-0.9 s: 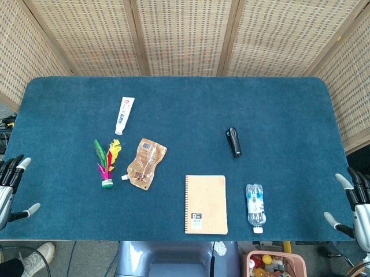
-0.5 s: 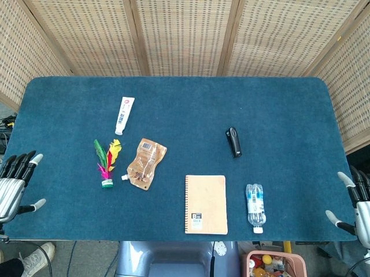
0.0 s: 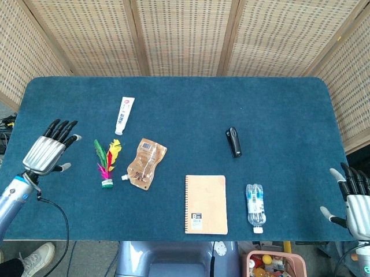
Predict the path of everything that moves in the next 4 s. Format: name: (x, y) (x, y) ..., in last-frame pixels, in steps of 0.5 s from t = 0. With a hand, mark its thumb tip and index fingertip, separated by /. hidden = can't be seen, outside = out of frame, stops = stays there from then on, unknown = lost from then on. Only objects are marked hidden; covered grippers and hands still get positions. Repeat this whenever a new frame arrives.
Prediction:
colorful feather shuttlecock: (108, 163) (108, 163) (108, 163) (110, 162) (102, 151) (104, 151) (105, 156) (104, 161) (104, 162)
left robot hand: (69, 164)/(80, 137) (93, 158)/(105, 137) (97, 152)/(106, 139) (100, 148)/(106, 140) (93, 136)/(99, 130) (99, 139)/(105, 133) (107, 150)/(116, 141) (104, 162)/(120, 142) (71, 163)/(76, 125)

